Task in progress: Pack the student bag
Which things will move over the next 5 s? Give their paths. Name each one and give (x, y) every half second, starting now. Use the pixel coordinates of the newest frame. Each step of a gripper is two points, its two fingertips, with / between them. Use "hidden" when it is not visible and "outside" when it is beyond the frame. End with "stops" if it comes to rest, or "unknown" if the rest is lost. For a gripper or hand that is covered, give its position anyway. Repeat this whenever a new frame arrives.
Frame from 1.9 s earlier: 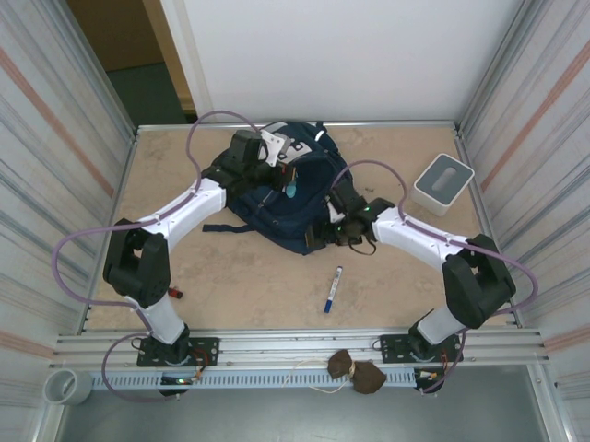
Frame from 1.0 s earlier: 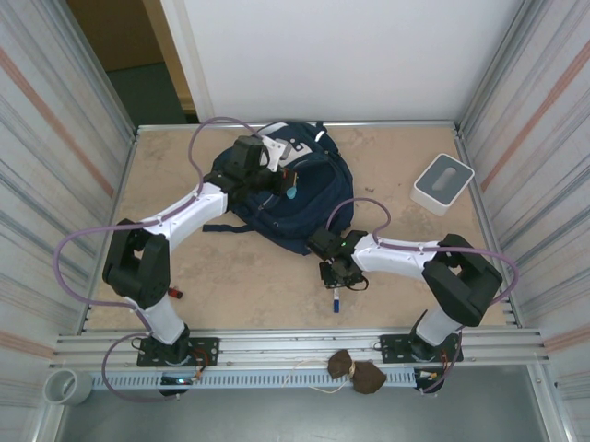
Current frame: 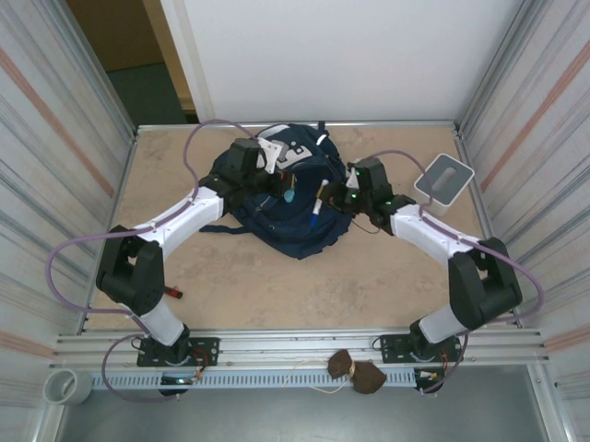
navy blue backpack: (286, 190) (288, 192) (289, 193) (293, 194) (297, 194) (294, 201) (283, 211) (277, 214) stops
white marker with blue cap: (318, 203) (310, 198) (301, 193) hidden hidden hidden hidden hidden hidden hidden hidden
robot's left gripper: (293, 179)/(294, 179) (296, 180)/(297, 181) (298, 181)/(299, 181) (304, 203)/(313, 207) (277, 180)/(291, 185) (283, 205)/(291, 207) (283, 221)/(295, 228) (292, 210)/(299, 232) (307, 224)/(306, 238) (305, 226)/(306, 228) (308, 221)/(309, 223)
robot's right gripper: (320, 195)/(322, 196) (305, 175)/(312, 181) (321, 184)/(332, 190) (336, 205)/(341, 208) (346, 203)/(347, 203) (348, 193)/(350, 194) (331, 171)/(343, 175) (350, 195)/(365, 199) (354, 199)/(370, 204) (350, 212)/(364, 215) (318, 235)/(329, 232)

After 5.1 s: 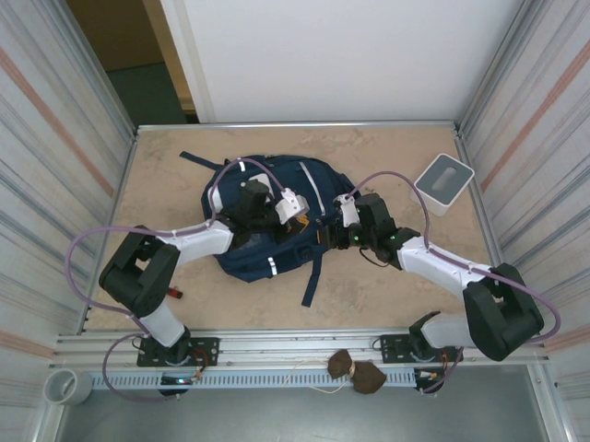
navy blue backpack: (277, 216) (276, 216) (275, 217) (275, 217) (269, 216) (269, 218) (270, 218) (271, 215) (266, 210) (262, 206) (261, 205)
robot's left gripper: (308, 221)/(308, 223) (307, 222)/(308, 224) (307, 222)/(308, 224) (305, 221)/(306, 223) (296, 219)/(297, 221) (301, 215)/(305, 229) (308, 223)/(308, 225) (291, 225)/(291, 227) (285, 222)/(286, 226) (257, 209)/(265, 224) (278, 214)/(285, 235)
robot's right gripper: (319, 233)/(329, 229) (317, 229)/(322, 227) (315, 229)/(317, 228) (319, 227)/(319, 226) (328, 219)/(329, 219) (324, 225)/(324, 225) (323, 228)/(323, 228) (323, 221)/(323, 221) (318, 222)/(318, 222) (296, 226)/(297, 226) (296, 227)/(296, 227)

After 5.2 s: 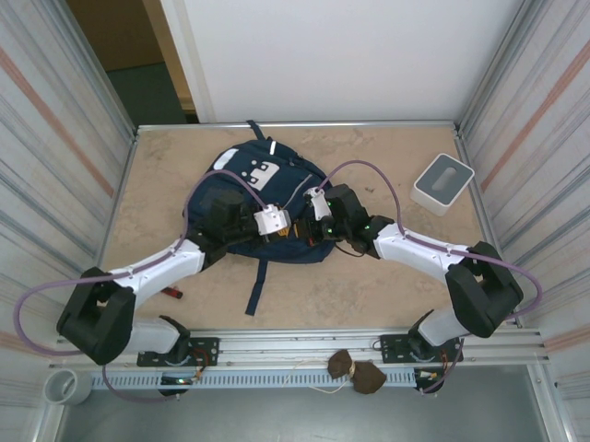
robot's left gripper: (284, 214)/(288, 228) (285, 222)/(285, 224) (274, 223)/(274, 225) (282, 218)/(286, 235) (290, 221)/(292, 226) (274, 223)/(275, 225) (268, 219)/(271, 228) (284, 218)/(289, 238) (283, 221)/(283, 223) (264, 218)/(267, 226) (284, 214)/(289, 233)
robot's right gripper: (296, 227)/(296, 227) (298, 225)/(298, 225) (307, 216)/(307, 216) (306, 218)/(306, 218) (307, 221)/(307, 221) (297, 227)/(297, 227) (309, 221)/(309, 221) (305, 222)/(305, 222) (305, 225)/(305, 225) (315, 218)/(315, 218) (310, 221)/(310, 221)

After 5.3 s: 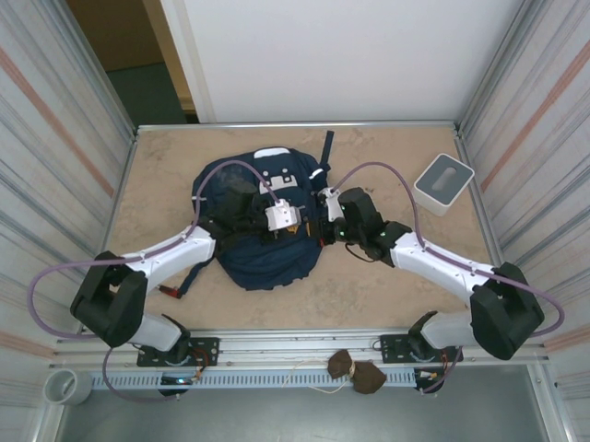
robot's left gripper: (295, 217)/(296, 225) (283, 229)/(284, 231) (281, 230)/(281, 233) (281, 230)/(281, 233) (281, 230)/(281, 232) (281, 230)/(281, 232) (280, 228)/(281, 231) (277, 232)/(276, 239) (289, 226)/(287, 245) (286, 238)/(286, 248) (272, 236)/(272, 238)
robot's right gripper: (308, 225)/(308, 225) (315, 222)/(315, 222) (327, 218)/(327, 218) (310, 225)/(320, 217) (300, 227)/(307, 216) (302, 221)/(303, 218) (311, 211)/(311, 211) (311, 219)/(317, 210) (319, 216)/(328, 210) (320, 215)/(326, 216) (312, 237)/(312, 237)

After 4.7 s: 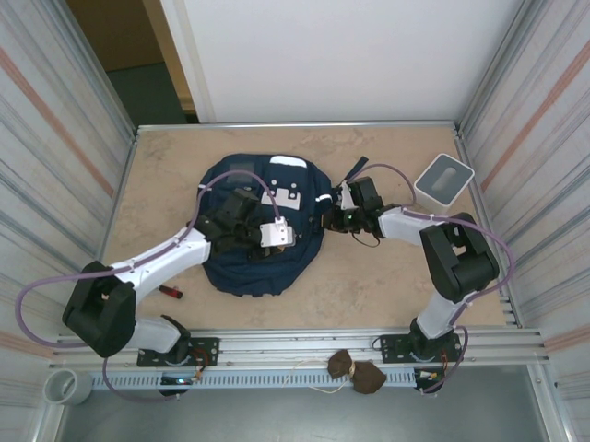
navy blue backpack: (264, 223) (259, 219) (259, 224) (259, 225) (265, 223) (276, 220) (280, 218) stops
robot's left gripper: (283, 243)/(283, 244) (267, 232)/(267, 234) (268, 234)/(268, 236) (269, 234)/(269, 236) (274, 236)/(274, 238) (315, 221)/(315, 234) (223, 183)/(253, 200) (174, 215)/(206, 217) (183, 210)/(214, 214) (186, 204)/(216, 208) (187, 205)/(217, 209)
robot's right gripper: (323, 222)/(323, 222) (309, 240)/(314, 240) (295, 227)/(302, 217) (289, 228)/(294, 219) (301, 217)/(304, 214) (359, 202)/(376, 201) (385, 197)/(420, 199) (390, 217)/(422, 218) (390, 209)/(422, 210) (397, 206)/(428, 209) (396, 205)/(427, 208)

